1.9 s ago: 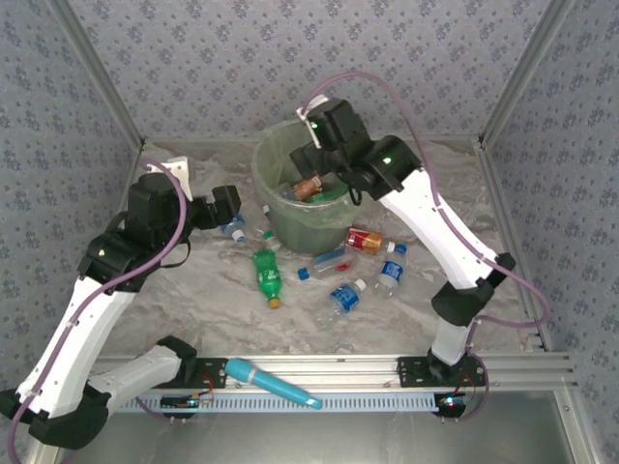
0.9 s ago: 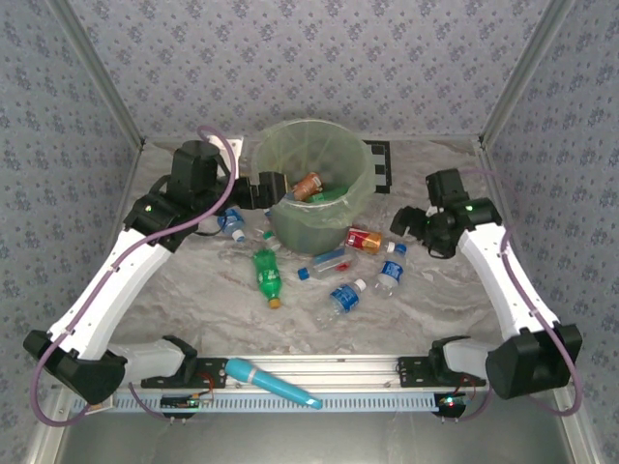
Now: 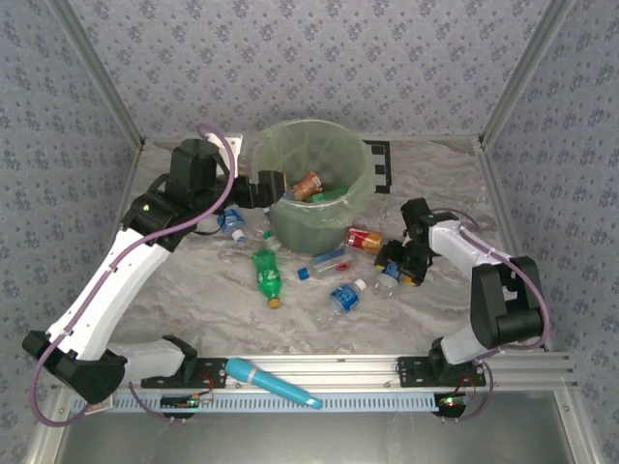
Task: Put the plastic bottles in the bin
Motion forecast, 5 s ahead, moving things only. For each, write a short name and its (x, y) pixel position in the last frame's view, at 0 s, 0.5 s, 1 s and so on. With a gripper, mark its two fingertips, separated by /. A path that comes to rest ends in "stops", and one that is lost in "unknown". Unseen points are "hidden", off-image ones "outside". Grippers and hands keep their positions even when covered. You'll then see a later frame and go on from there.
blue-label bottle with blue cap: (391, 272) (392, 275) (425, 230) (422, 152) (352, 139) (322, 174) (311, 189) stops
orange bottle with red label: (368, 241) (368, 239) (368, 237) (373, 228) stops
robot's left gripper: (244, 177)/(280, 179) (242, 177)/(278, 179) (241, 176)/(277, 178) (235, 173)/(272, 175) (228, 172)/(266, 173) (212, 174)/(252, 174) (212, 177)/(251, 177) (212, 182)/(251, 180) (180, 190)/(216, 179) (184, 181)/(217, 180) (198, 174)/(225, 175)
robot's right gripper: (381, 268)/(403, 280) (382, 270)/(399, 279) (413, 225)/(430, 236) (408, 154)/(430, 158) (334, 141)/(355, 137) (299, 171)/(317, 164) (291, 175)/(328, 161) (304, 165)/(343, 151) (320, 160)/(362, 148) (339, 159)/(383, 149) (352, 151)/(397, 143)

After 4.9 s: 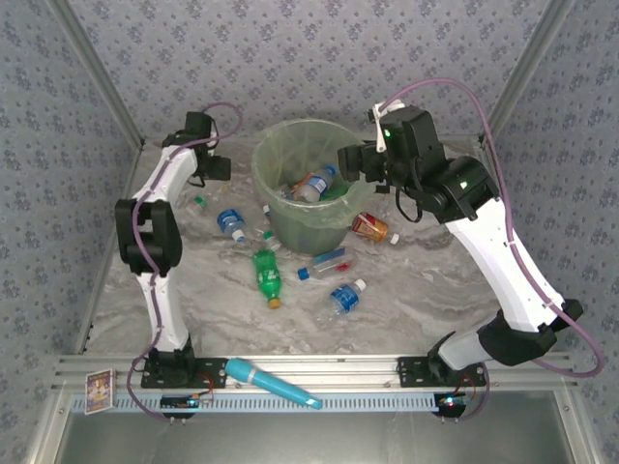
clear bottle with green cap: (188, 189) (195, 187) (202, 184) (190, 158) (214, 146) (264, 156) (288, 165) (295, 167) (302, 169) stops
robot's left gripper: (193, 174)/(221, 175) (204, 182)/(228, 184) (195, 189)/(212, 189) (179, 165)/(198, 163) (211, 130)/(232, 135) (258, 123)/(276, 139) (297, 121)/(308, 141) (301, 106)/(322, 139) (290, 103)/(320, 135) (257, 126)/(297, 148) (215, 146)/(259, 155)
robot's right gripper: (349, 153)/(394, 144) (356, 143)/(400, 137) (350, 138)/(394, 133) (352, 142)/(395, 137) (355, 155)/(399, 150) (374, 166)/(417, 165) (386, 172)/(430, 173) (398, 175)/(442, 179) (398, 186)/(439, 192) (388, 206)/(423, 217) (374, 224)/(406, 231)

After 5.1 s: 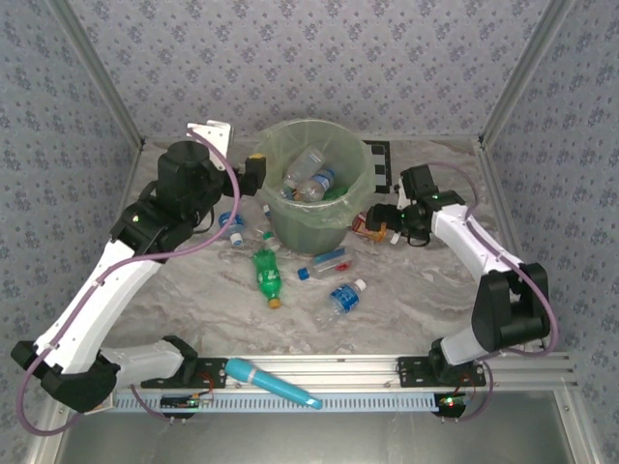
orange bottle with red label: (373, 228) (379, 226) (384, 224) (390, 223) (395, 221) (403, 204) (407, 165) (380, 156) (346, 154) (312, 153) (311, 165)
robot's left gripper: (210, 149)/(254, 156) (194, 159)/(240, 163) (182, 164)/(228, 167) (180, 165)/(226, 167) (192, 170)/(237, 175) (195, 171)/(239, 176) (206, 170)/(248, 177) (207, 170)/(248, 177) (202, 170)/(244, 177) stops
robot's right gripper: (372, 225)/(404, 231) (366, 223)/(397, 225) (367, 224)/(398, 226) (380, 219)/(411, 226) (386, 216)/(407, 222) (396, 196)/(416, 203) (405, 147)/(425, 158) (361, 132)/(385, 137) (311, 151)/(336, 145) (307, 158)/(333, 151) (302, 162)/(340, 151)

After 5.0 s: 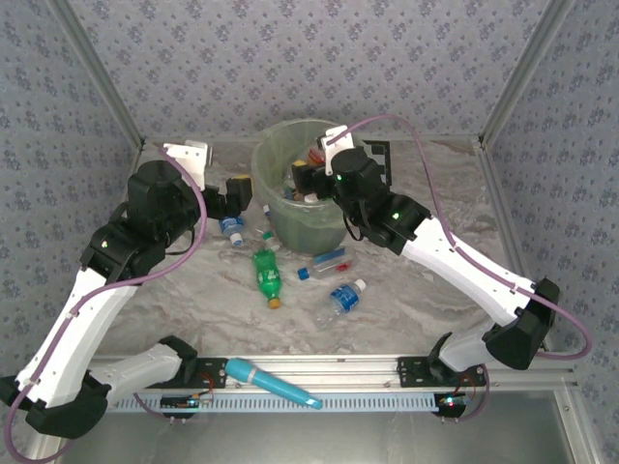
clear blue-capped bottle with red and blue label: (328, 263) (328, 263) (328, 263) (328, 263) (328, 263) (328, 263) (328, 263) (327, 264) (327, 263) (340, 259) (379, 237)
robot's left gripper: (201, 172)/(243, 178) (200, 172)/(243, 178) (214, 176)/(253, 182) (237, 195)/(272, 201) (237, 202)/(271, 210) (232, 207)/(266, 216) stops
robot's right gripper: (302, 162)/(340, 151) (301, 161)/(343, 150) (328, 168)/(371, 162) (369, 230)/(409, 237) (358, 271)/(392, 286) (356, 255)/(374, 272) (343, 248)/(358, 267) (338, 249)/(352, 268) (337, 247)/(349, 264) (350, 244)/(360, 259) (400, 234)/(407, 251)

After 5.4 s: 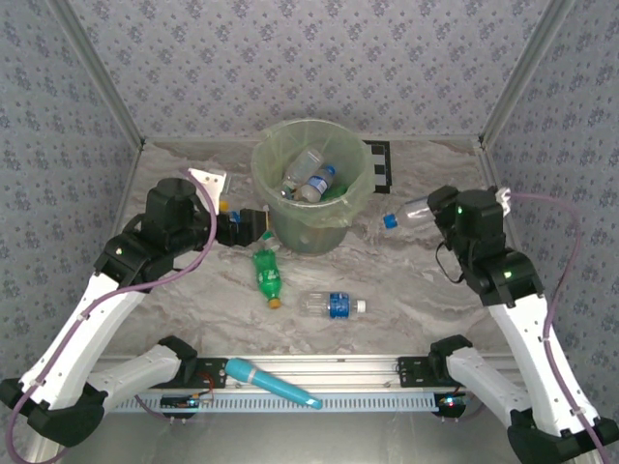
clear blue-capped bottle with red and blue label: (418, 211) (379, 196) (340, 181) (309, 171) (303, 188) (294, 188) stops
robot's left gripper: (227, 206)/(262, 214) (224, 205)/(260, 213) (209, 205)/(247, 212) (205, 207)/(243, 213) (203, 207)/(242, 212) (203, 207)/(242, 212) (205, 206)/(244, 210) (192, 221)/(231, 217) (185, 236)/(223, 231) (182, 241)/(220, 235) (183, 240)/(220, 235)
robot's right gripper: (440, 194)/(450, 212) (412, 126)/(430, 138) (329, 124)/(353, 126) (301, 138)/(324, 135) (288, 140)/(331, 134) (290, 140)/(333, 134) (300, 179)/(343, 163) (293, 257)/(321, 223) (302, 303)/(317, 269) (312, 322)/(321, 288) (317, 321)/(324, 291)

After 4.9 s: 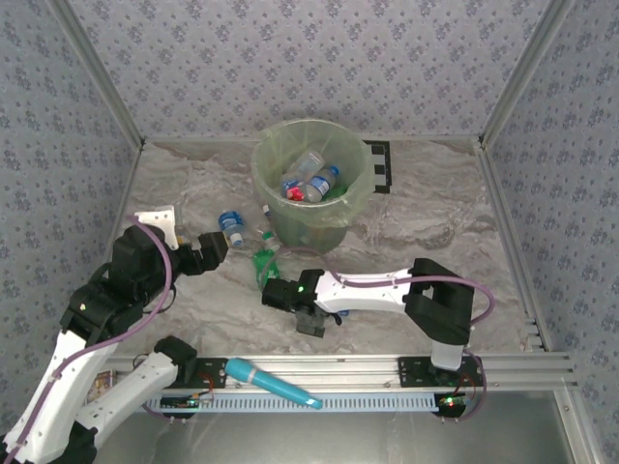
blue-label bottle with white cap: (332, 303) (332, 302) hidden hidden hidden hidden (339, 159) (333, 167) (327, 176) stops
robot's left gripper: (182, 241)/(220, 235) (186, 238)/(224, 233) (192, 231)/(230, 227) (196, 227)/(234, 223) (197, 219)/(234, 215) (197, 207)/(235, 203) (197, 202)/(236, 198) (200, 201)/(239, 196) (197, 215)/(230, 202) (200, 226)/(221, 210) (209, 208)/(228, 193)
robot's right gripper: (317, 322)/(324, 290) (317, 310)/(322, 287) (311, 284)/(318, 262) (316, 227)/(334, 204) (343, 156)/(371, 141) (326, 120)/(351, 114) (327, 118)/(361, 115) (323, 118)/(361, 114) (317, 120)/(357, 112) (320, 143)/(360, 132) (342, 153)/(385, 143)

